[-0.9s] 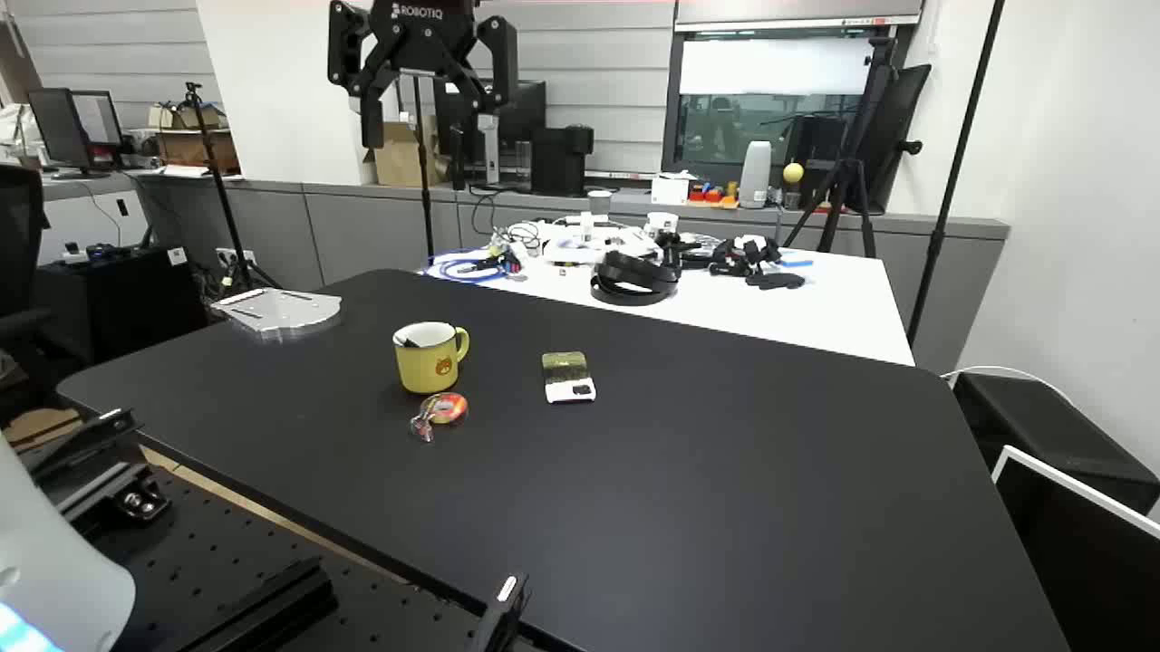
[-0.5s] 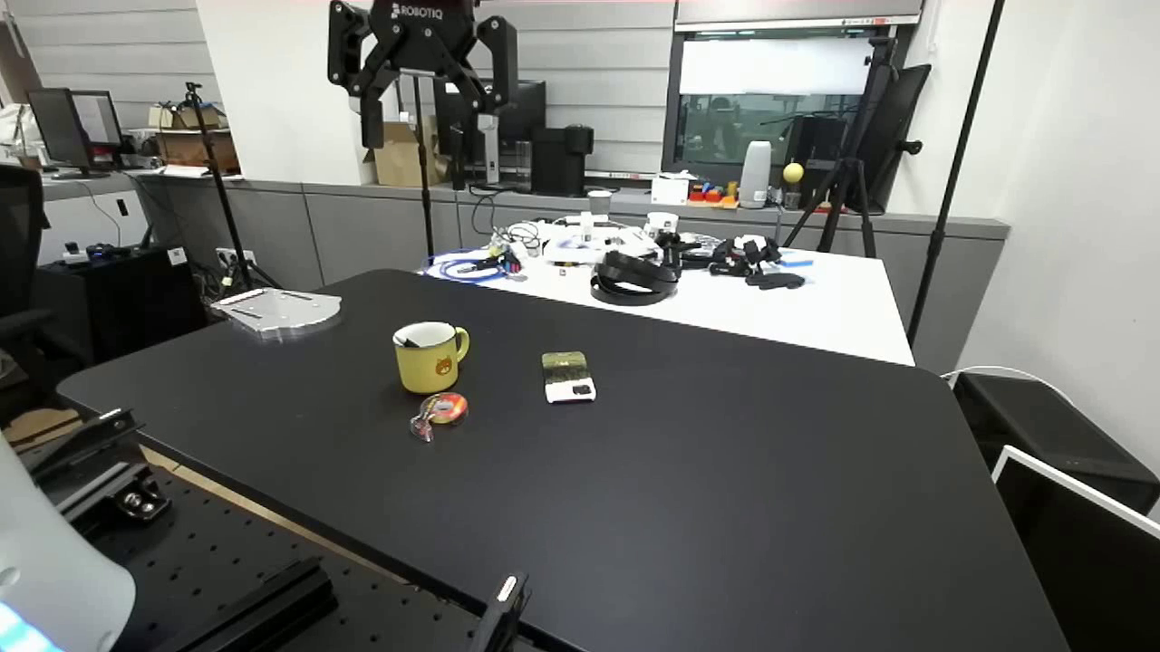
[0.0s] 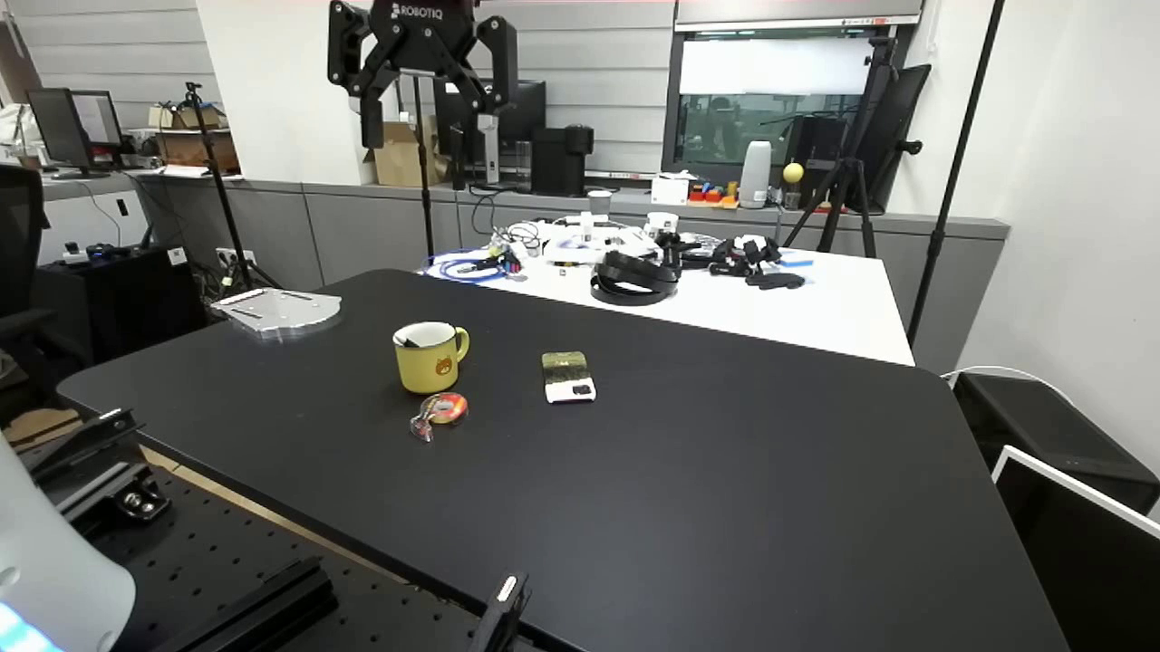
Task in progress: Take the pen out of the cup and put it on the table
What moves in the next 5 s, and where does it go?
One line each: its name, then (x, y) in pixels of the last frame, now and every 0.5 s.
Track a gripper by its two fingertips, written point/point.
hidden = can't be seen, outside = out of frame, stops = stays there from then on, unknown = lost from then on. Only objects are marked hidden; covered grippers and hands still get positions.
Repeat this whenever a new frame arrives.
gripper: (475, 162)/(381, 148) (483, 160)/(396, 154) (465, 176)/(402, 176) (441, 212)/(389, 211) (439, 259)/(393, 249) (441, 290)/(401, 274) (444, 316)/(405, 297) (430, 334)/(393, 312) (424, 343)/(388, 319) (416, 347)/(393, 331) (408, 343)/(403, 339)

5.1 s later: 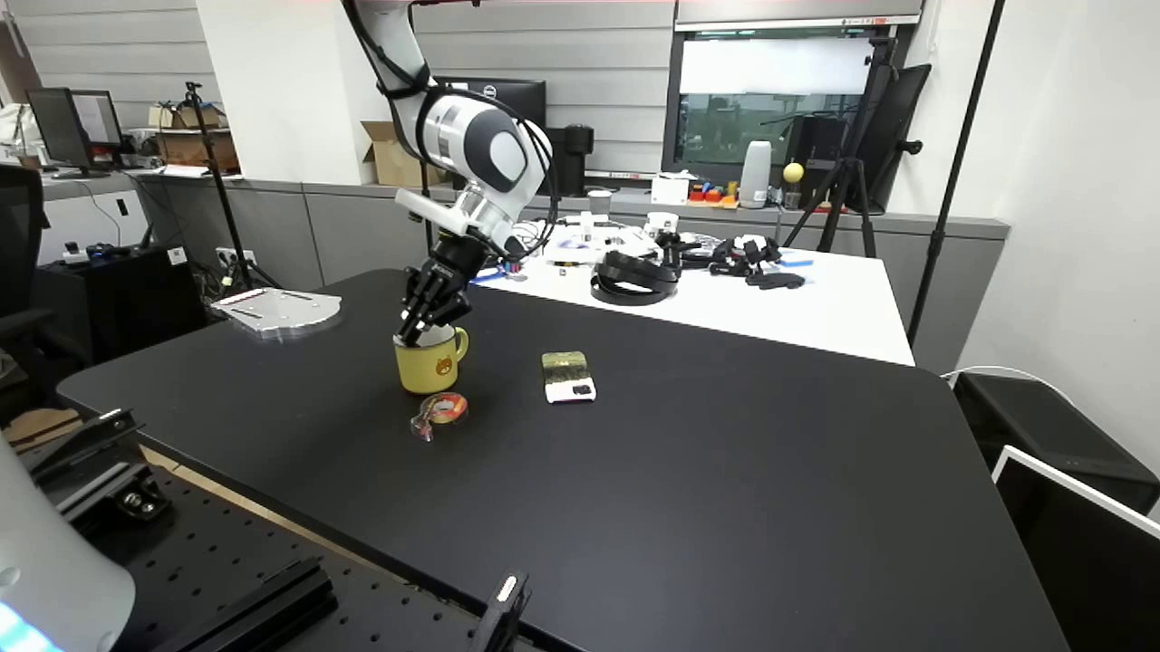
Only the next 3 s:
black and white pen: (426, 359) (429, 354) (426, 312) (480, 297) (519, 325) (525, 355) (526, 360)
gripper: (408, 343)/(404, 339) (413, 338)/(409, 334) (416, 288)/(412, 284) (468, 270)/(464, 267) (510, 314)/(505, 311) (514, 361)/(509, 359) (516, 360)/(497, 351)

